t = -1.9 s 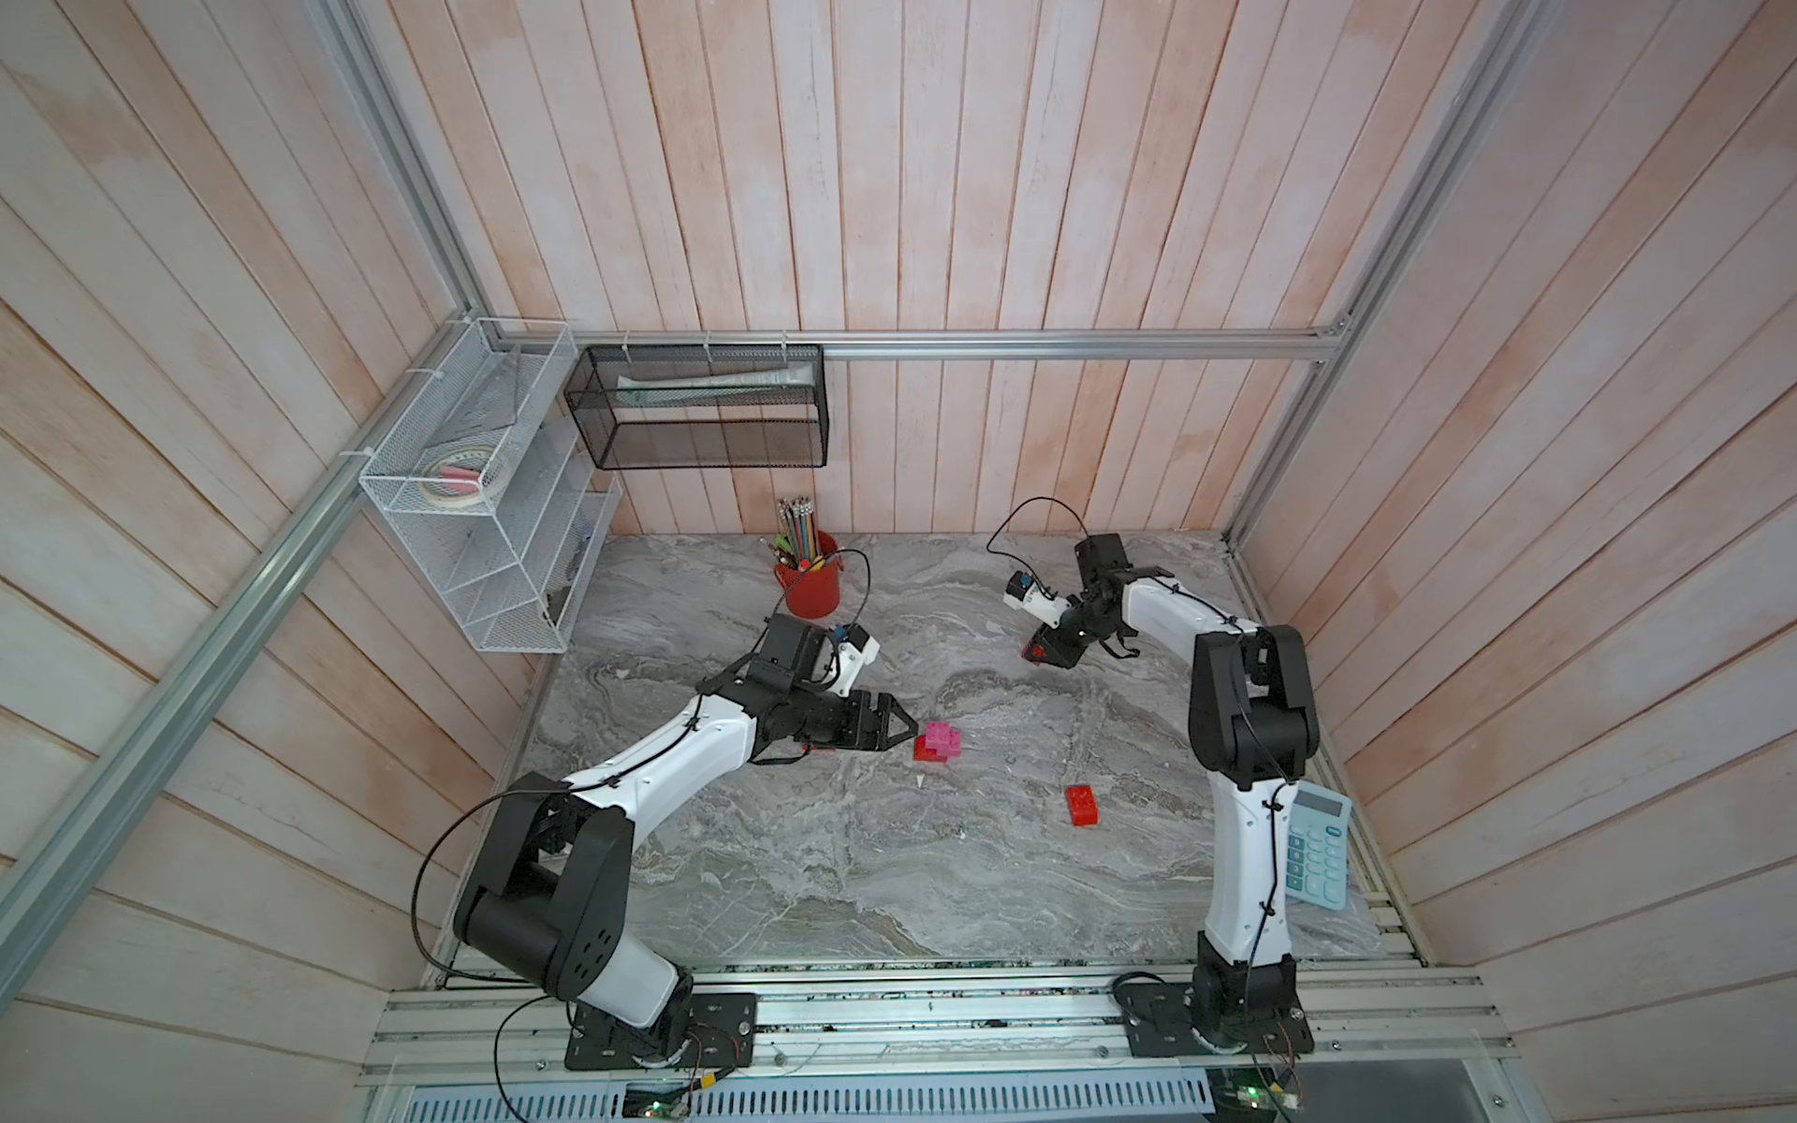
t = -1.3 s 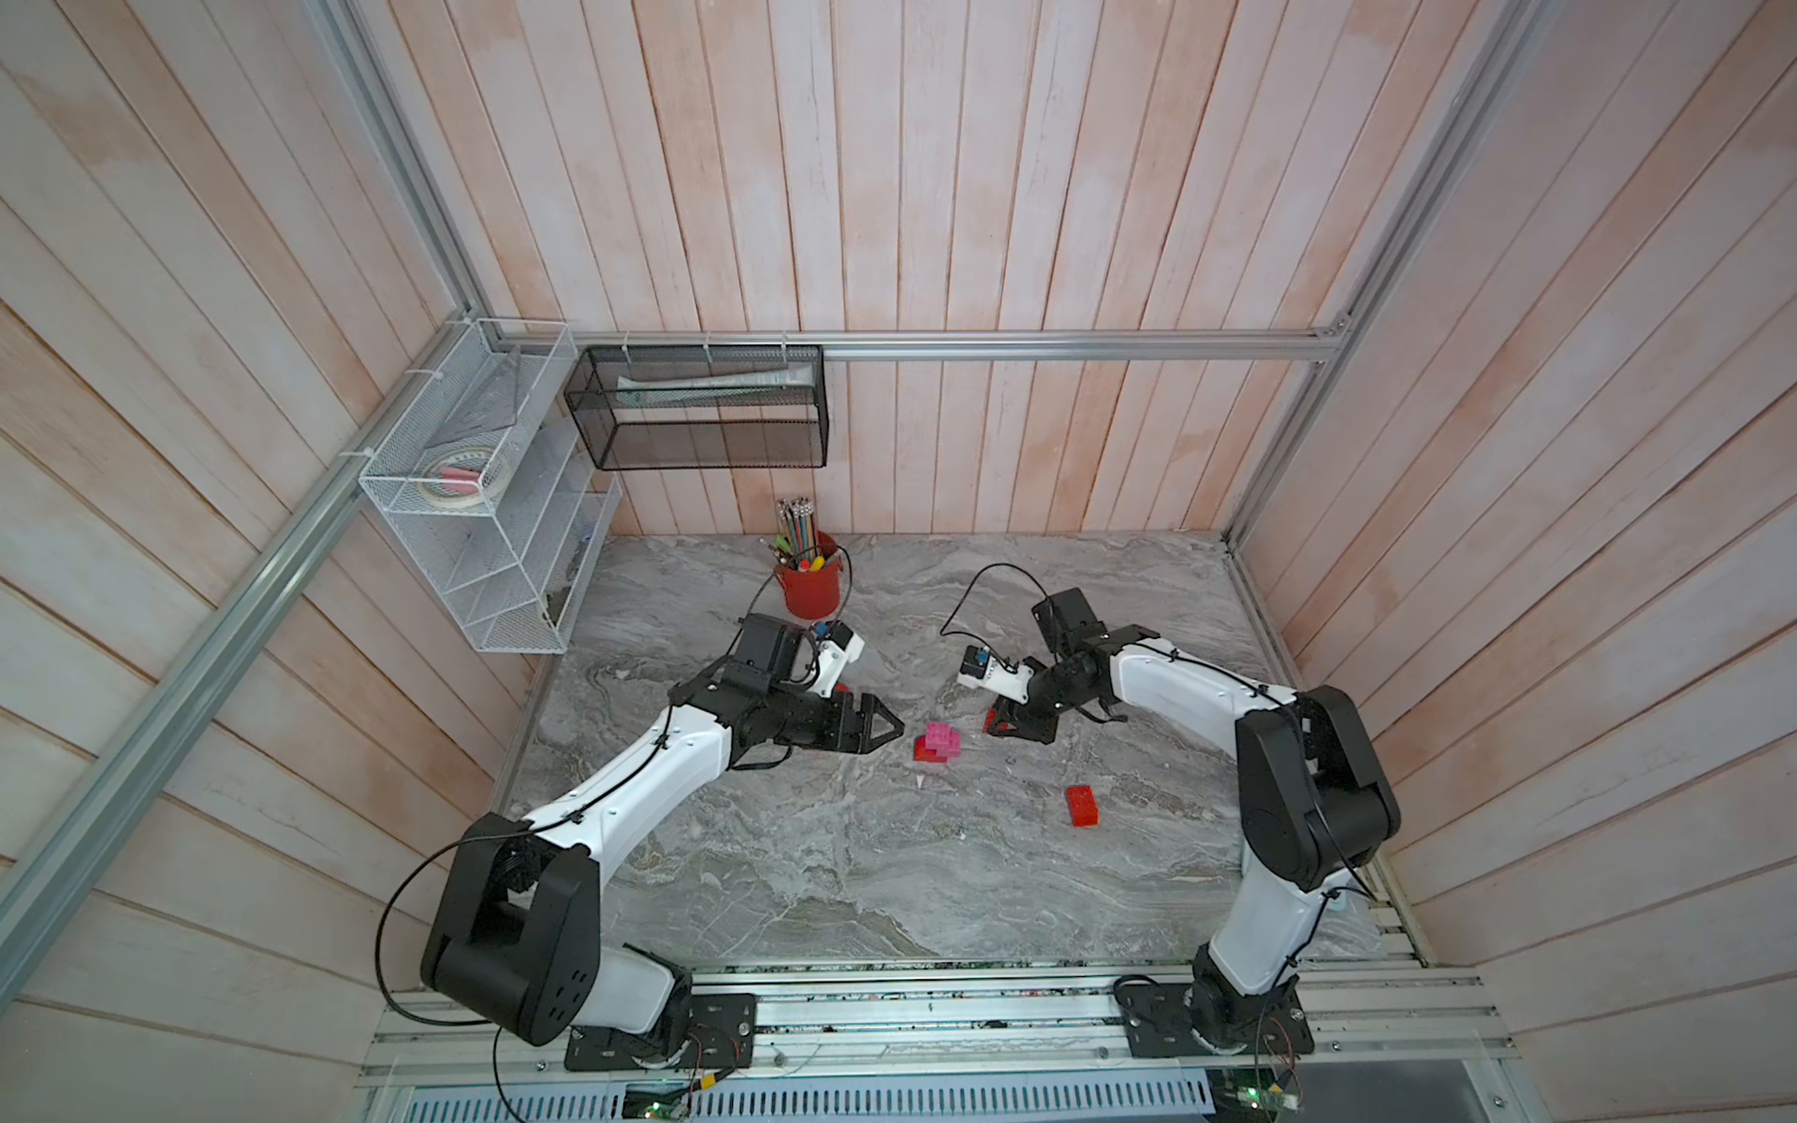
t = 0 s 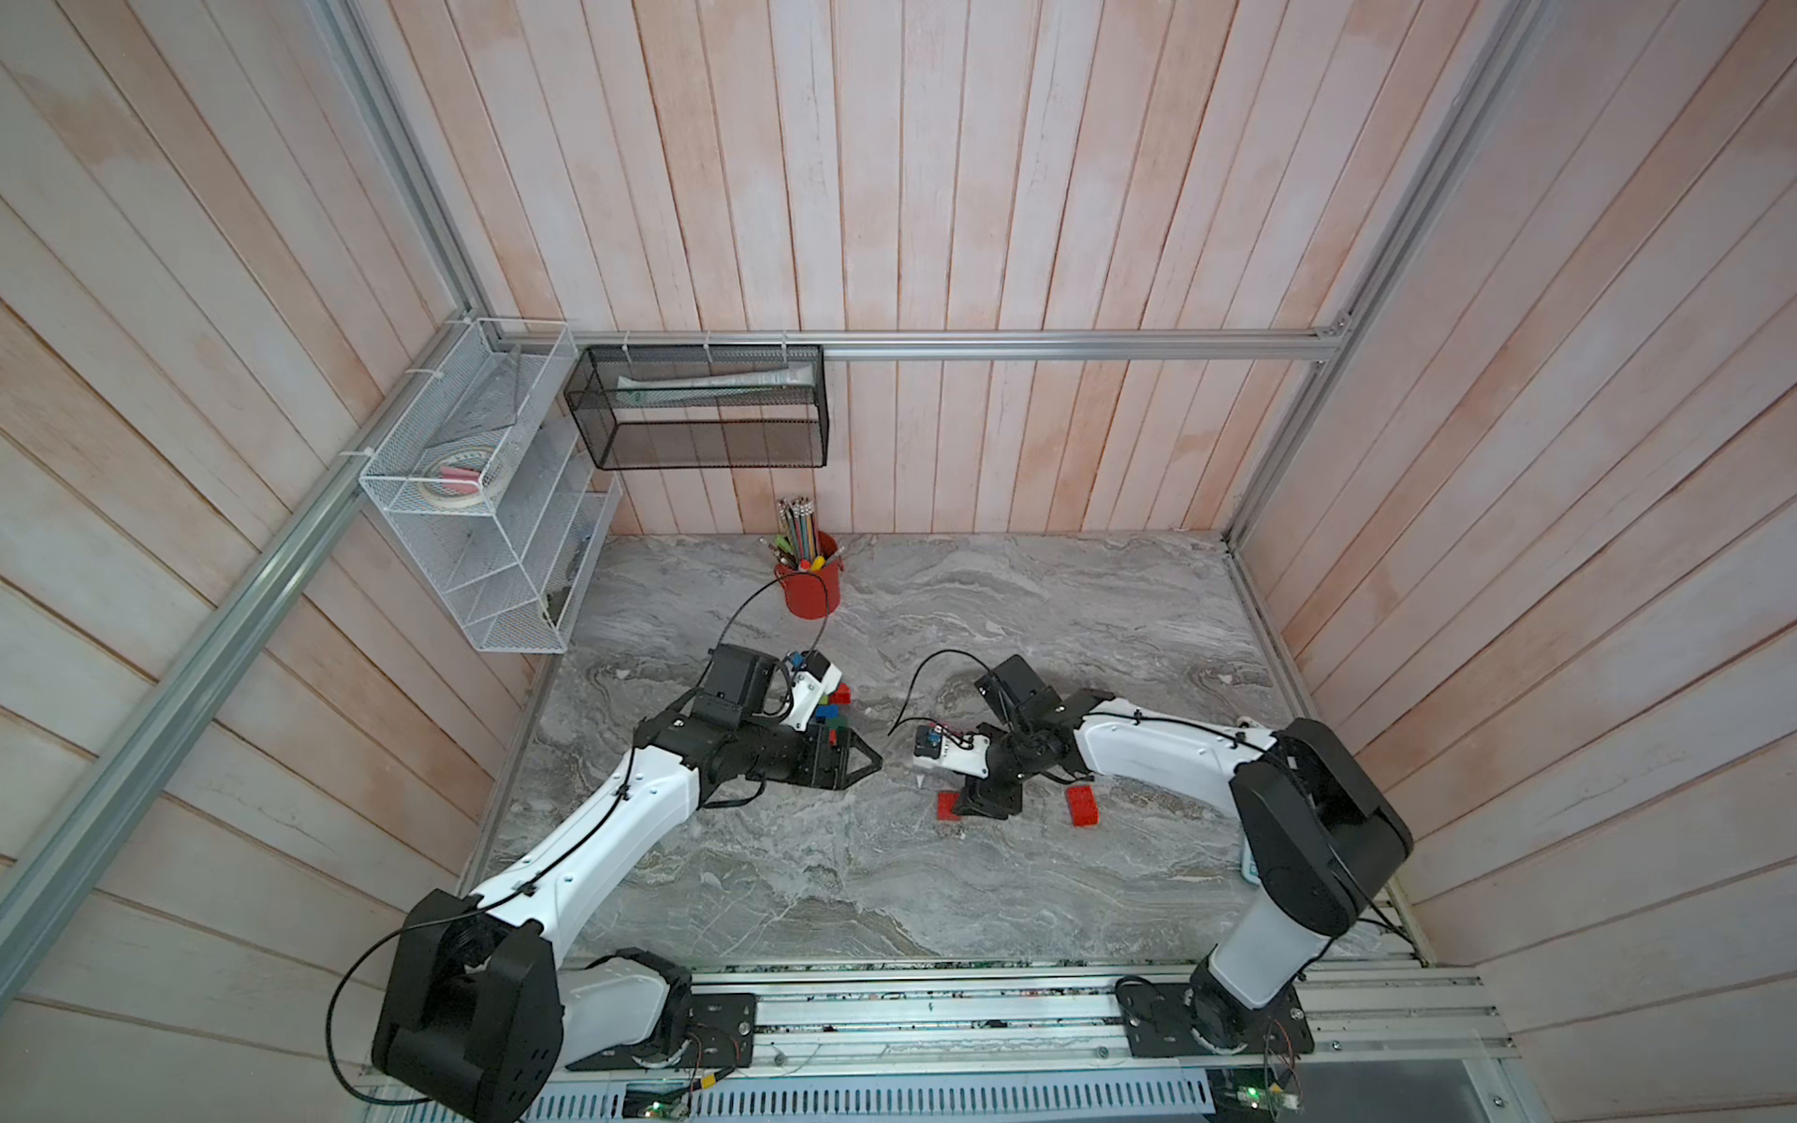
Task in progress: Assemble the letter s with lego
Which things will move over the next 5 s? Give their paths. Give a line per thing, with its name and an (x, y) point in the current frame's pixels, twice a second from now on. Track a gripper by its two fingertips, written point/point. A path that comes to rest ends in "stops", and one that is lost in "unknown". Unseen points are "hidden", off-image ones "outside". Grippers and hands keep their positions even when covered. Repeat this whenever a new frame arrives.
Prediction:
long red lego brick: (1081, 806) (1081, 806) (1081, 806) (1081, 806) (1077, 794) hidden (977, 795) (974, 795) hidden hidden hidden
robot's right gripper: (955, 811)/(958, 773) (1042, 788)/(1057, 752) (1049, 756)/(1085, 749) (1059, 790)/(1096, 791) (1069, 795)/(1090, 794) (1006, 767)/(1023, 755) (966, 796)/(971, 775) (961, 807)/(963, 786) stops

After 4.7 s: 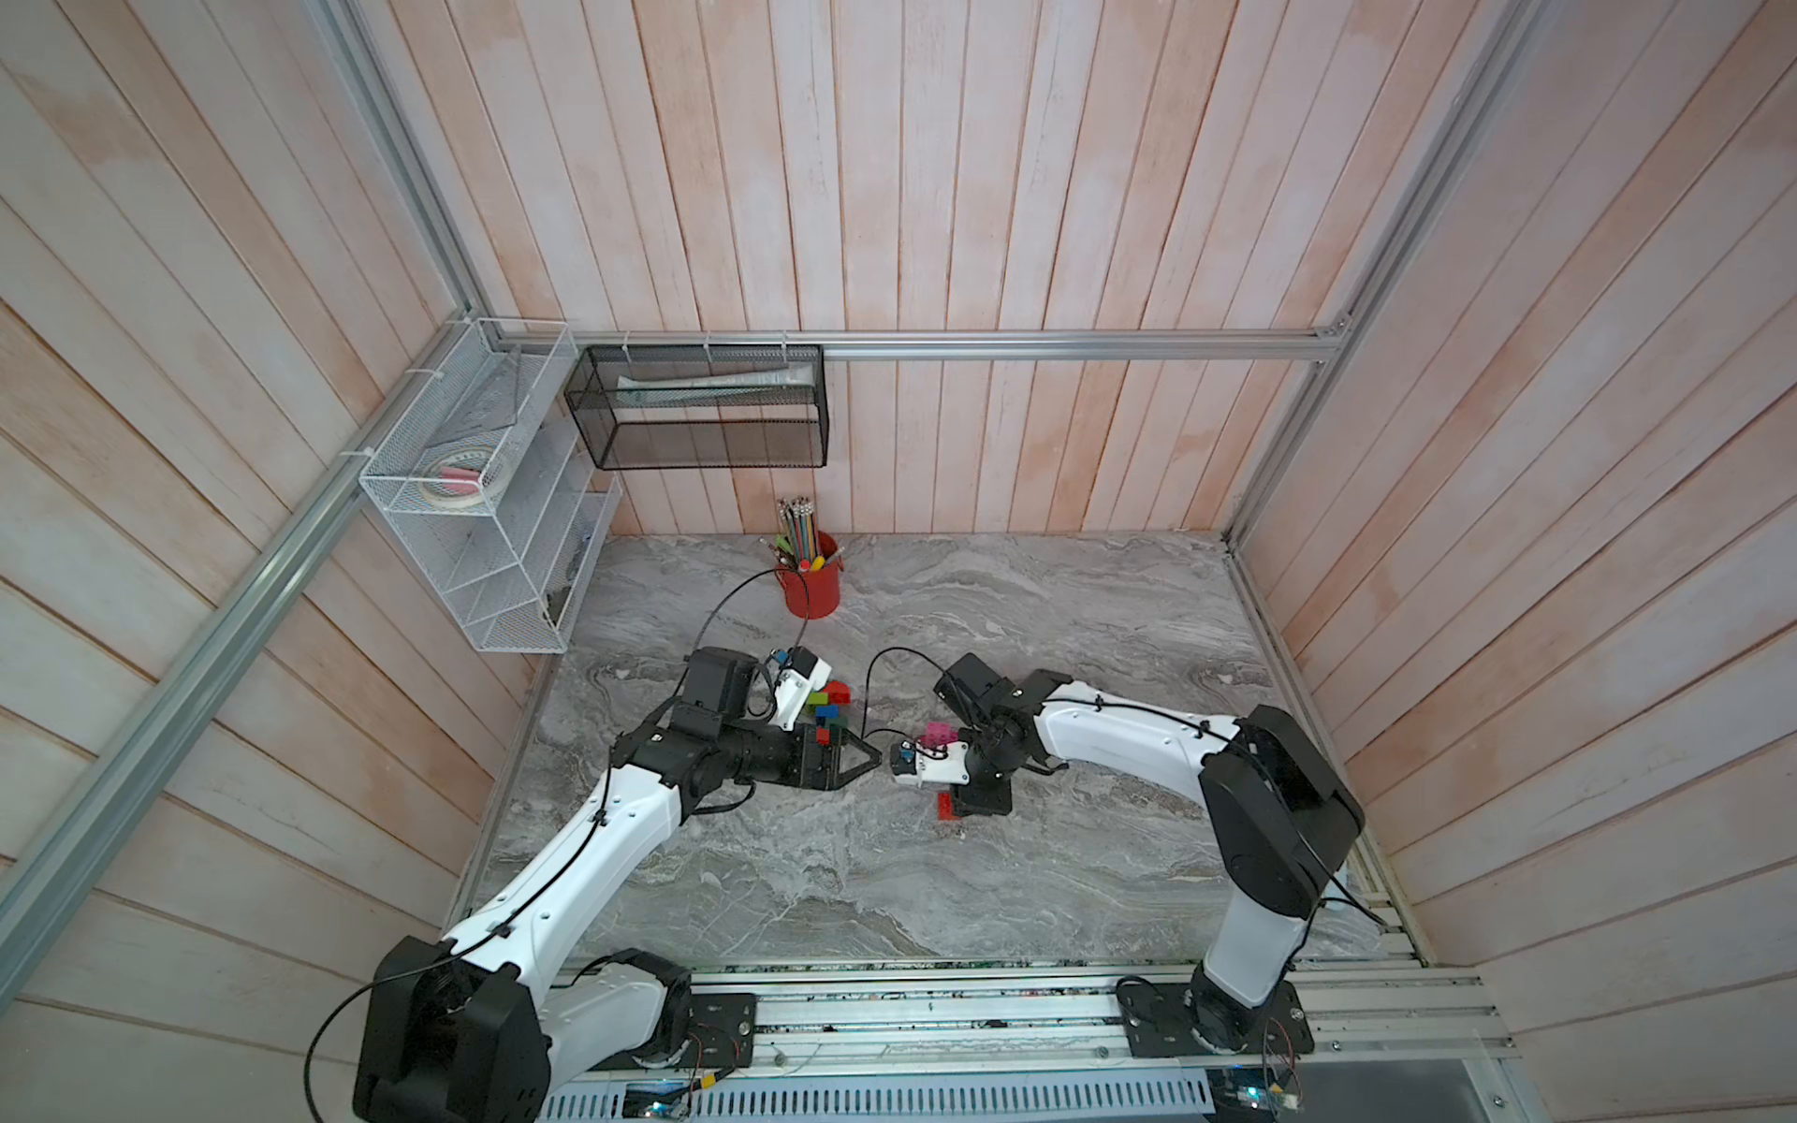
robot's left gripper: (832, 755)/(879, 759) (832, 754)/(878, 759) (832, 756)/(878, 760) (833, 758)/(878, 763) (833, 759)/(878, 764) (834, 761)/(879, 766) (837, 748)/(881, 761) (857, 735)/(891, 768) (932, 772)/(945, 824) (952, 776)/(956, 825) (953, 781)/(956, 816)
robot's right gripper: (957, 814)/(957, 792) (959, 814)/(958, 792) (959, 814)/(958, 792) (962, 816)/(961, 794) (965, 816)/(965, 795) (964, 816)/(964, 795) (961, 814)/(961, 777) (989, 785)/(1003, 743) (1027, 745)/(1058, 721) (1031, 751)/(1062, 734) (1032, 753)/(1062, 738)

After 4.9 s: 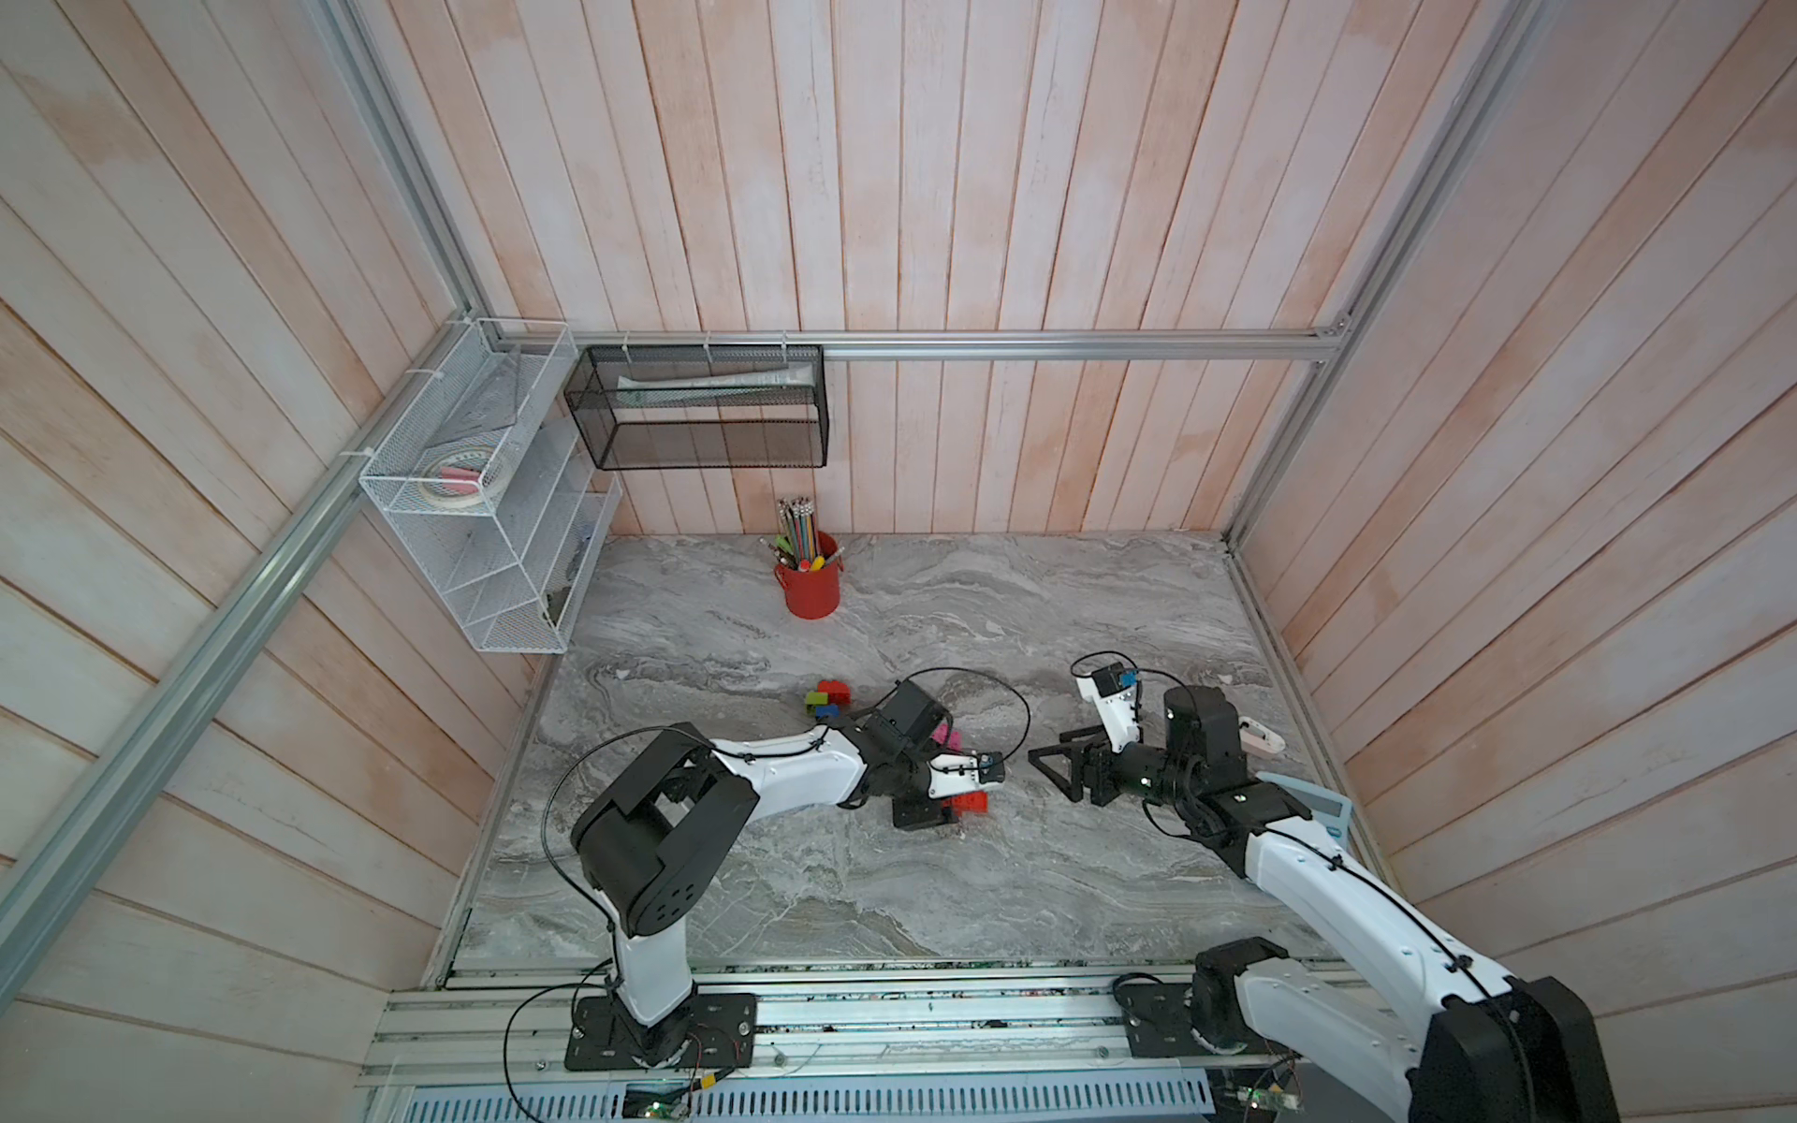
small red lego brick: (952, 800) (952, 796) (949, 772) (941, 731) stops
long red lego brick: (974, 797) (972, 794) (968, 767) (960, 725) stops
robot's left gripper: (951, 782)/(955, 821) (955, 786)/(957, 809) (947, 772)/(950, 794) (938, 714)/(943, 737) stops
robot's right gripper: (1031, 753)/(1061, 738) (1032, 750)/(1062, 736) (1025, 743)/(1051, 736) (1000, 739)/(1016, 746) (971, 736)/(984, 749) (952, 726)/(963, 743) stops

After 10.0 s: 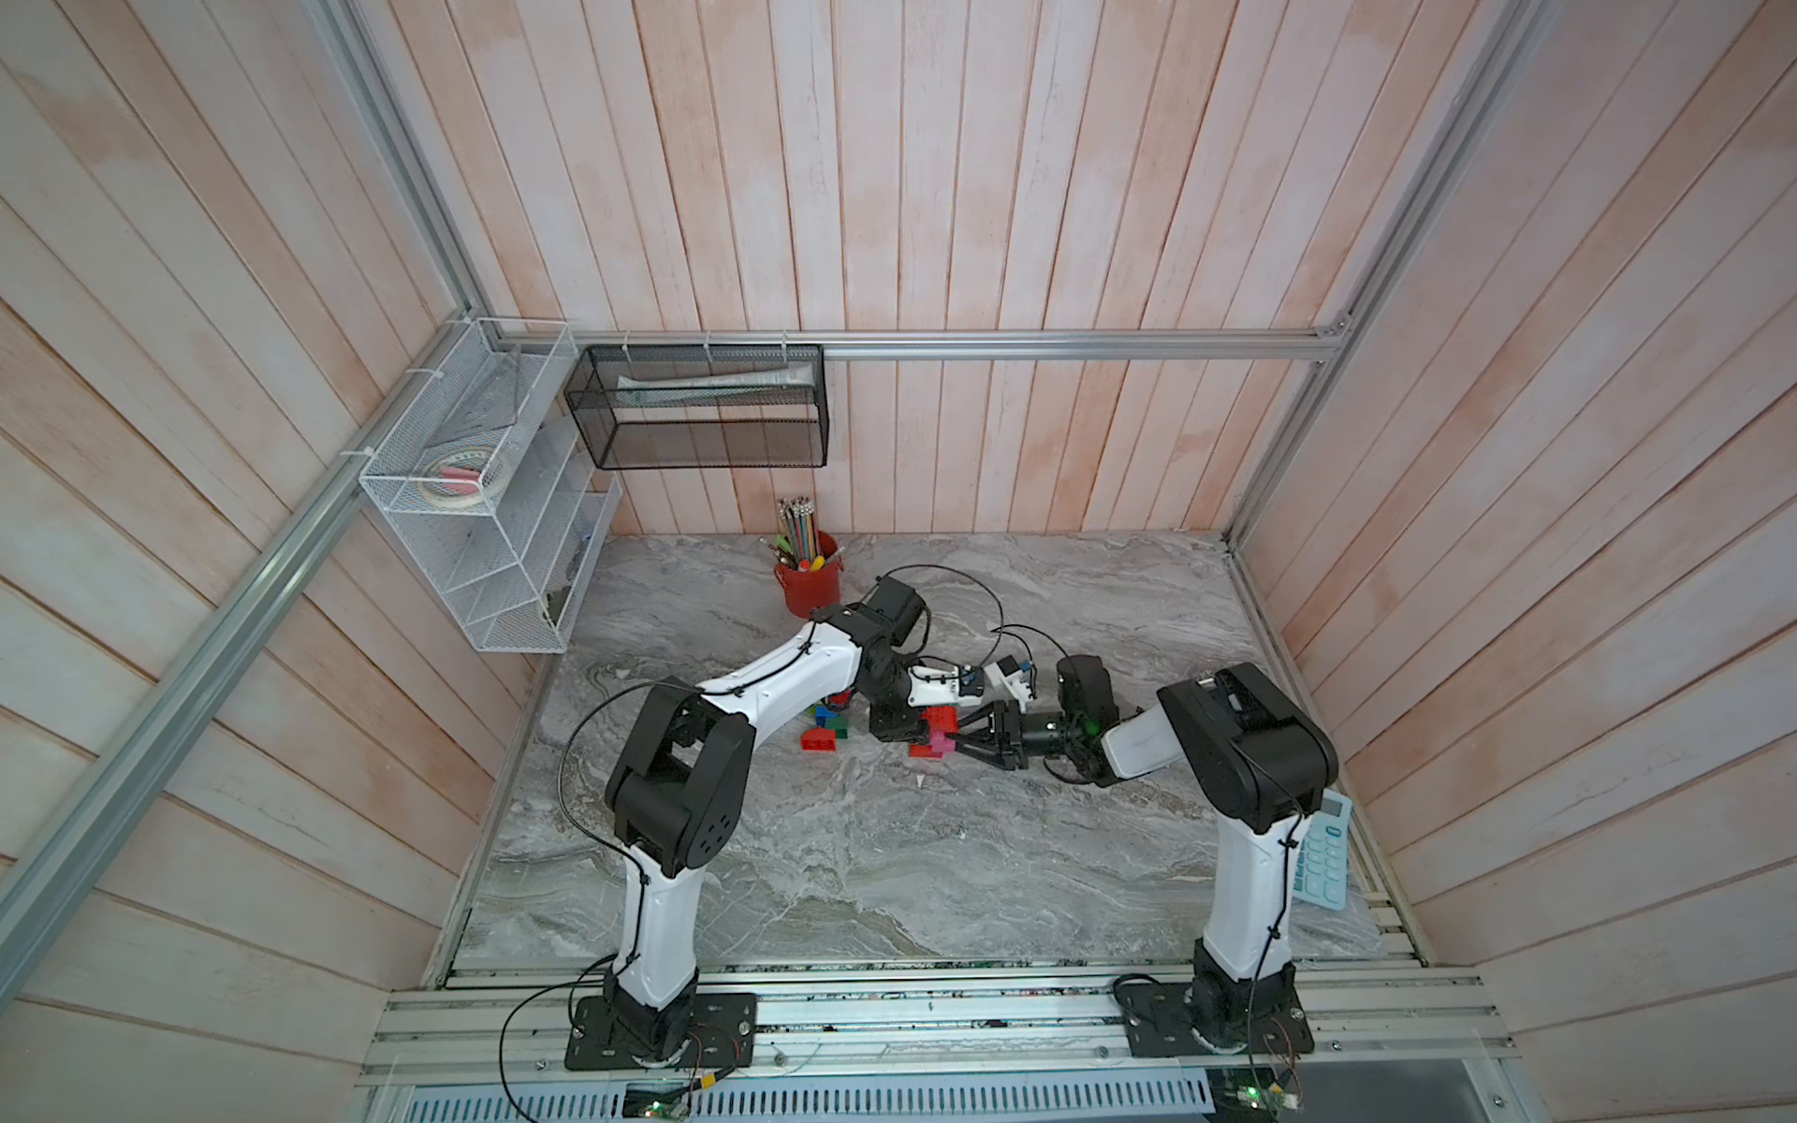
long red lego brick: (941, 719) (941, 719) (935, 722) (933, 722) (932, 722) (930, 722) (935, 711) (944, 692) stops
robot's left gripper: (925, 705)/(925, 742) (923, 695)/(926, 748) (916, 680)/(924, 737) (910, 689)/(919, 745) (904, 680)/(915, 742) (891, 689)/(905, 751) stops
robot's right gripper: (946, 733)/(954, 746) (965, 734)/(976, 730) (946, 739)/(961, 705) (951, 749)/(965, 714) (931, 761)/(948, 724) (928, 752)/(939, 728) (927, 749)/(936, 731) (936, 729)/(944, 715) (947, 719)/(951, 715) (941, 726)/(945, 728) (937, 721)/(942, 727)

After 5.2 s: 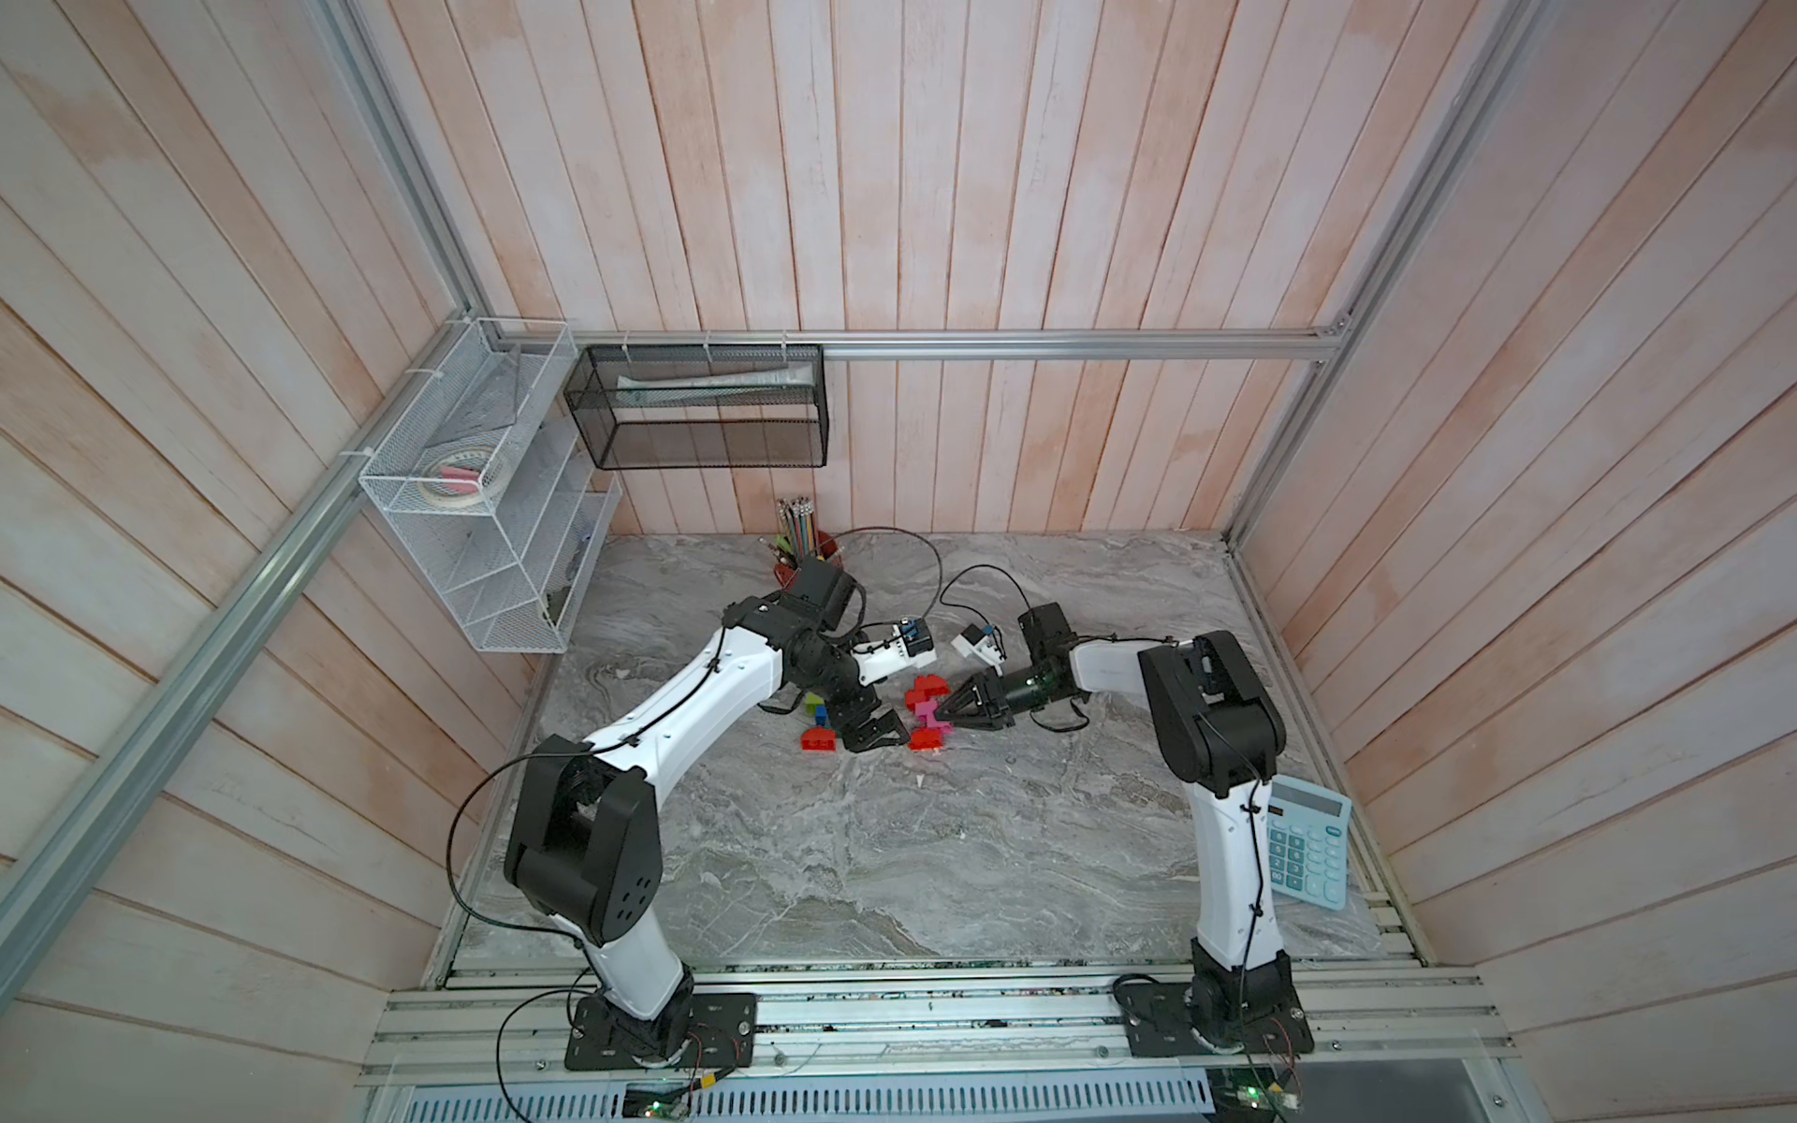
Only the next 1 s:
robot's left gripper: (885, 681)/(905, 740) (881, 687)/(903, 745) (848, 673)/(880, 726)

